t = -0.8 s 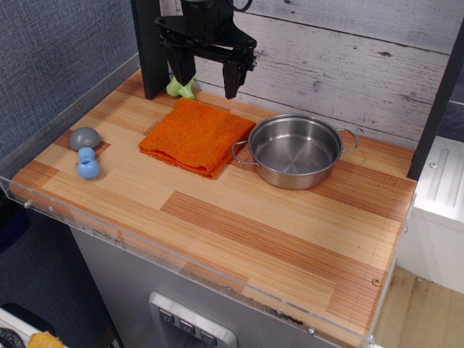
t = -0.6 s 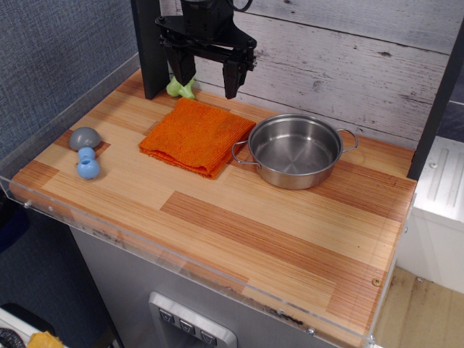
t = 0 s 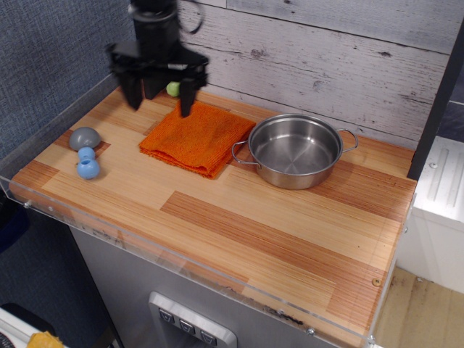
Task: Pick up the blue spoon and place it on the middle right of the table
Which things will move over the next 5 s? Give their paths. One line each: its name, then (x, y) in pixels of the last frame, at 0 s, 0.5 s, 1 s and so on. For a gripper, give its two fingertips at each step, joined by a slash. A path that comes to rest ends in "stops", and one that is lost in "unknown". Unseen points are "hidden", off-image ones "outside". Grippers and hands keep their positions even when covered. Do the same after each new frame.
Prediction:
blue spoon with gray bowl: (86, 152) (86, 152) (86, 153) (85, 154) (85, 154) (85, 154) (86, 139) (102, 108) (169, 112) (253, 147) (304, 215)
black robot gripper: (135, 109)/(185, 116) (83, 153)/(136, 154) (67, 168)/(120, 168) (52, 183)/(103, 181) (53, 185)/(97, 183) (58, 183)/(93, 182) (60, 167)/(90, 166) (69, 137)/(102, 138) (129, 142)/(163, 151) (207, 176)/(237, 196) (252, 225)/(273, 252)

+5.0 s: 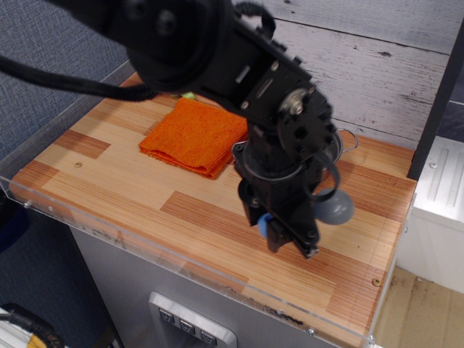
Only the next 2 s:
blue spoon with gray bowl: (304, 215) (298, 220) (291, 225) stops
black robot gripper: (252, 225)/(273, 252) (247, 226)/(272, 259) (242, 226)/(271, 266) (231, 196)/(263, 240) (208, 144)/(244, 188)

